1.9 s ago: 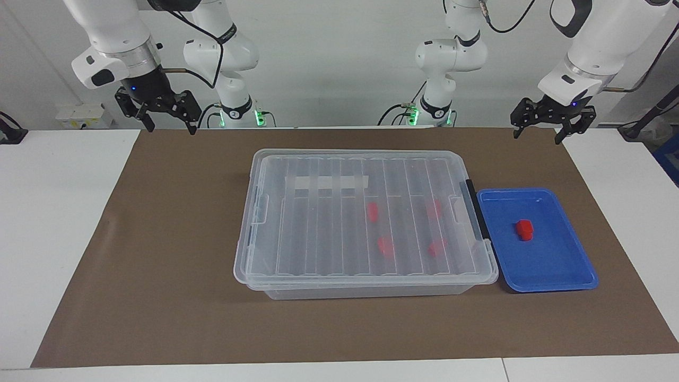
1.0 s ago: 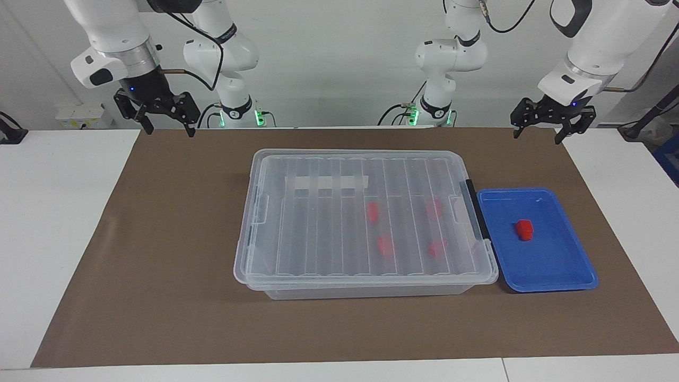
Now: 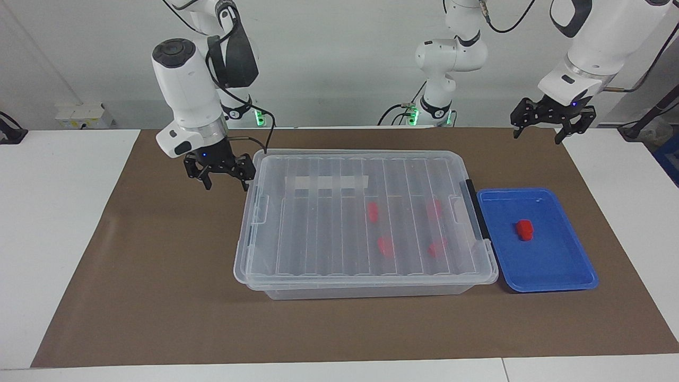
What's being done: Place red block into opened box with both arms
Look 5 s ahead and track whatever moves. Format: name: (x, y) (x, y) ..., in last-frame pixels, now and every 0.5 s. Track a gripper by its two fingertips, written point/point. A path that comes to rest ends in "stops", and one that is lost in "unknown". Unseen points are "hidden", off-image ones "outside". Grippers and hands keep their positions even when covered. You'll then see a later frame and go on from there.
clear plastic box lid: (363, 218) (363, 218) (363, 218) (335, 218) (310, 218) (292, 218) (283, 218) stops
robot's left gripper: (519, 136)/(557, 140) (519, 136)/(557, 140) (519, 136)/(557, 140) (519, 136)/(557, 140) (519, 136)/(557, 140) (518, 135)/(557, 140) (518, 137)/(556, 141) (536, 178)/(572, 178) (532, 208)/(566, 206) (524, 220)/(553, 217) (516, 223)/(545, 221)
robot's right gripper: (211, 187)/(245, 189) (225, 201)/(259, 201) (220, 200)/(254, 201) (198, 202)/(232, 202) (170, 206)/(206, 201) (155, 208)/(191, 200) (147, 210)/(183, 199) (145, 204)/(182, 195) (145, 186)/(183, 181) (153, 173)/(189, 174) (153, 147)/(190, 150)

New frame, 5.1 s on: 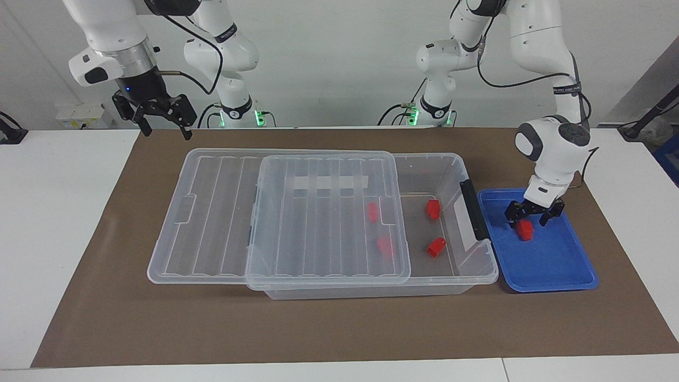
red block: (524, 229) (525, 230) (529, 227) (533, 205) (488, 190) (448, 191) (429, 198) (428, 211) (424, 223) (417, 224) (416, 223)
robot's left gripper: (515, 226)/(543, 224) (516, 231)/(534, 230) (522, 228)/(532, 227) (542, 198)/(552, 197) (482, 189)/(490, 184) (438, 193)/(446, 188) (418, 200)/(426, 196) (420, 214)/(428, 210) (417, 228)/(426, 223) (410, 228)/(418, 223) (409, 227)/(417, 222)
robot's right gripper: (150, 135)/(188, 139) (157, 132)/(195, 136) (148, 126)/(185, 132) (146, 125)/(183, 131) (146, 123)/(183, 129) (146, 123)/(183, 129) (146, 123)/(183, 129) (146, 123)/(183, 129) (140, 122)/(177, 129) (137, 119)/(174, 126) (134, 124)/(171, 130)

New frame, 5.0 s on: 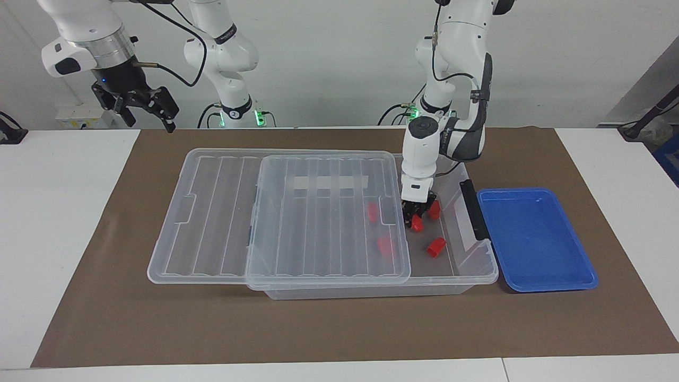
clear plastic box lid: (283, 218) (283, 218) (283, 218) (283, 218) (283, 218) (287, 218) (315, 218) (340, 218) (359, 218) stops
robot's left gripper: (409, 227)/(417, 222) (409, 227)/(418, 222) (408, 228)/(420, 222) (418, 222)/(430, 216) (433, 213)/(446, 207) (489, 184)/(506, 179) (544, 169)/(568, 168) (543, 164)/(582, 167) (501, 138)/(541, 146) (498, 131)/(537, 138) (498, 132)/(537, 137)
robot's right gripper: (134, 124)/(171, 129) (121, 140)/(156, 144) (125, 164)/(138, 165) (129, 188)/(129, 188) (143, 209)/(144, 209) (166, 217)/(166, 217) (195, 219)/(196, 219) (222, 218)/(223, 218) (240, 215)/(241, 215) (241, 215)/(241, 215) (204, 196)/(211, 196)

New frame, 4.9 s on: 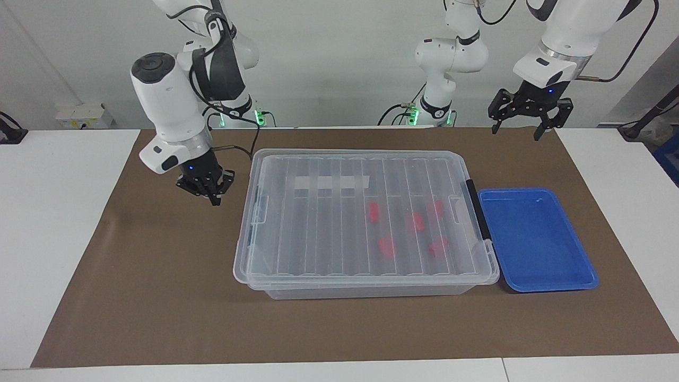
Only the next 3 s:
robot's right gripper: (214, 202)/(217, 202) (170, 161)/(200, 163) (146, 127)/(186, 131) (147, 129)/(186, 133) (152, 130)/(190, 133) stops

